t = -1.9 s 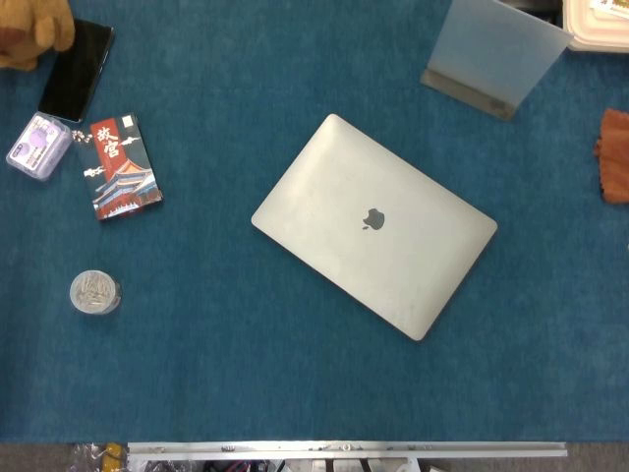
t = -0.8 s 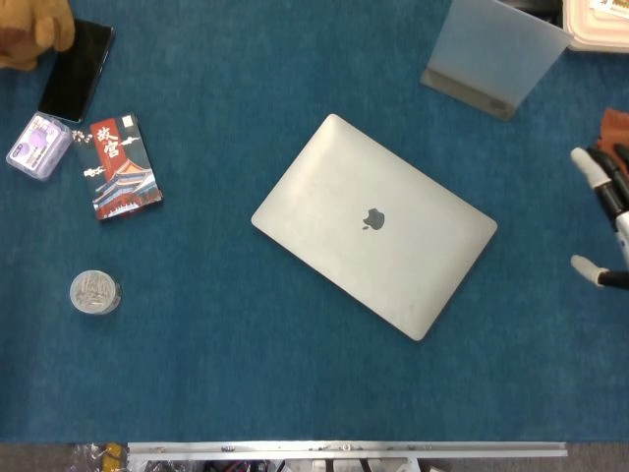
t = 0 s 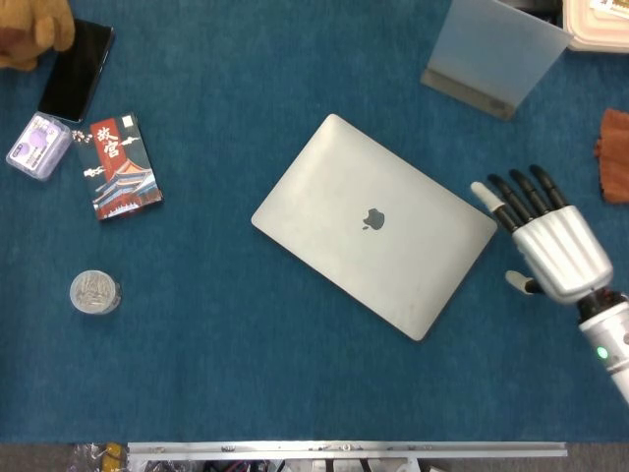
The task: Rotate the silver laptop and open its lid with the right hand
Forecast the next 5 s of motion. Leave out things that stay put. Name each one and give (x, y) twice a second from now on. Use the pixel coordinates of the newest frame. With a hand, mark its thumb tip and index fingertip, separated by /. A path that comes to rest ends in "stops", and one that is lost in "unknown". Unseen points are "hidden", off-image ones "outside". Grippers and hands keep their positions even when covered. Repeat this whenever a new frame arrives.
silver laptop: (374, 224) (374, 224) (374, 224) (359, 218) (337, 209) (332, 207) stops
right robot hand: (508, 274)/(474, 185) (478, 277)/(439, 194) (467, 278)/(430, 199) (448, 274)/(409, 202) (421, 270)/(381, 197) (423, 266)/(395, 187) (415, 196)/(384, 133) (371, 158)/(350, 100) (351, 147)/(335, 90) (347, 137)/(337, 82) (339, 142)/(329, 88)

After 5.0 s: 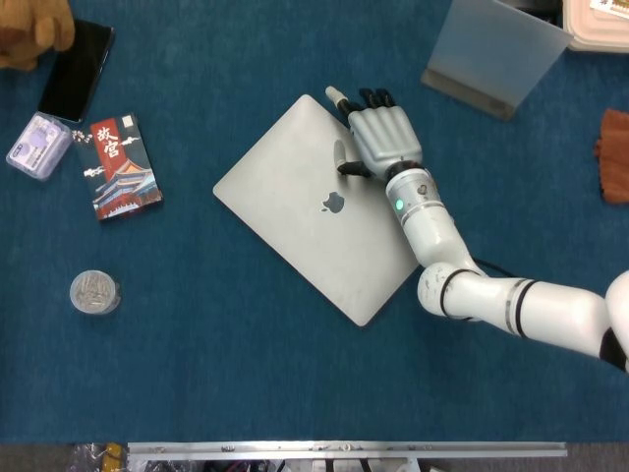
silver laptop: (332, 207) (329, 212) (316, 225) (304, 237) (292, 248) (292, 248) (291, 249) (287, 257) (284, 263) stops
right robot hand: (339, 142)/(329, 88) (327, 147)/(316, 94) (301, 159)/(287, 107) (276, 172)/(259, 121) (254, 187)/(234, 136) (255, 184)/(235, 131) (257, 189)/(237, 138) (248, 201)/(227, 151) (240, 209)/(217, 152) (240, 238)/(212, 167) (261, 304)/(205, 229)

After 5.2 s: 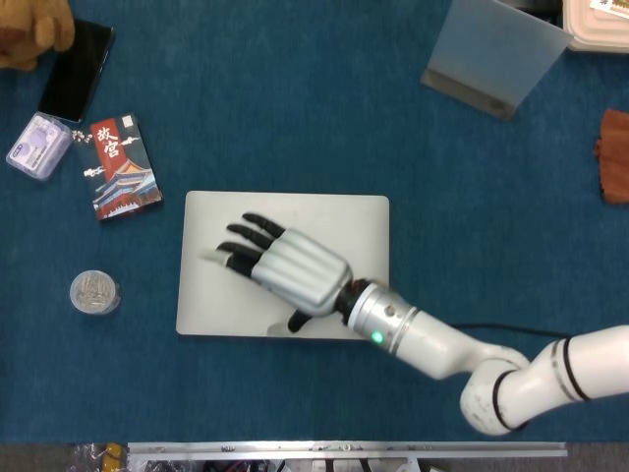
silver laptop: (283, 265) (283, 265) (283, 265) (283, 265) (283, 264) (282, 256) (280, 243) (279, 235) (280, 227) (281, 222) (282, 219)
right robot hand: (269, 330)/(202, 254) (258, 352)/(188, 291) (270, 344)/(200, 284) (271, 343)/(202, 284) (270, 340)/(203, 285) (265, 332)/(204, 284) (256, 316)/(201, 278) (254, 301)/(198, 264) (258, 286)/(198, 247) (262, 275)/(200, 233) (266, 266)/(204, 222)
left robot hand: outside outside outside outside outside outside outside outside (31, 310)/(39, 228) (60, 319)/(75, 241) (107, 334)/(135, 261)

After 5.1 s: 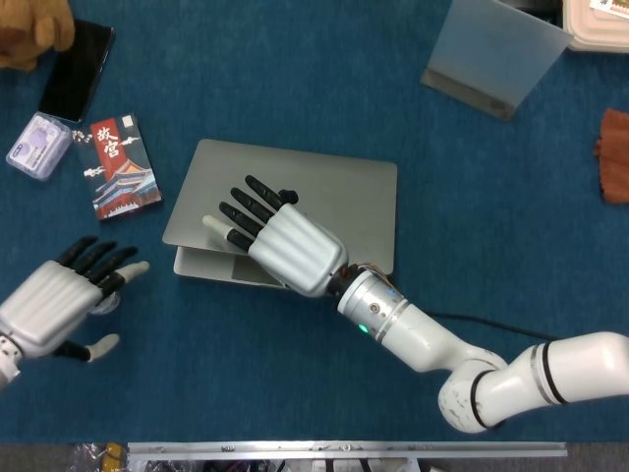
silver laptop: (282, 218) (282, 217) (282, 217) (282, 218) (284, 218) (287, 215) (290, 204) (293, 179) (294, 173) stops
right robot hand: (267, 265)/(204, 219) (267, 262)/(203, 215) (266, 258)/(203, 212) (268, 254)/(206, 207) (274, 239)/(213, 189) (287, 193)/(232, 134) (308, 140)/(263, 73) (334, 95)/(297, 25) (344, 83)/(309, 10) (403, 100)/(372, 21) (544, 142)/(533, 58)
left robot hand: (117, 337)/(147, 265) (147, 338)/(180, 271) (161, 340)/(195, 274) (171, 338)/(206, 274) (172, 341)/(207, 279) (174, 343)/(209, 281) (175, 344)/(209, 282) (176, 344)/(209, 283) (168, 336)/(201, 273) (117, 292)/(136, 218) (30, 250)/(27, 165)

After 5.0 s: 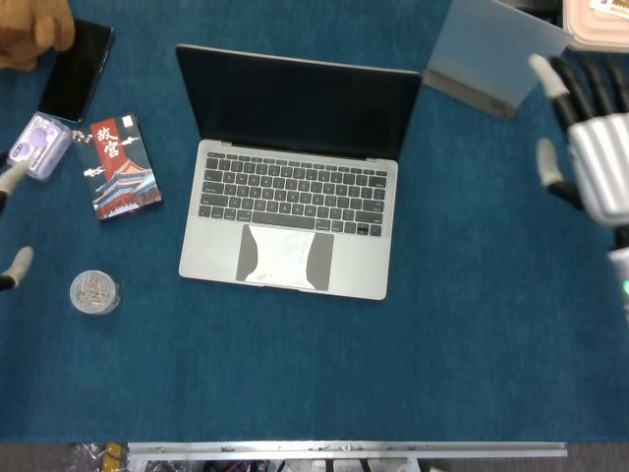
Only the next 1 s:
right robot hand: (544, 142)/(533, 58) (566, 206)/(560, 128) (600, 234)/(600, 157)
left robot hand: (30, 250)/(27, 165) (12, 273)/(3, 190) (6, 279)/(0, 201)

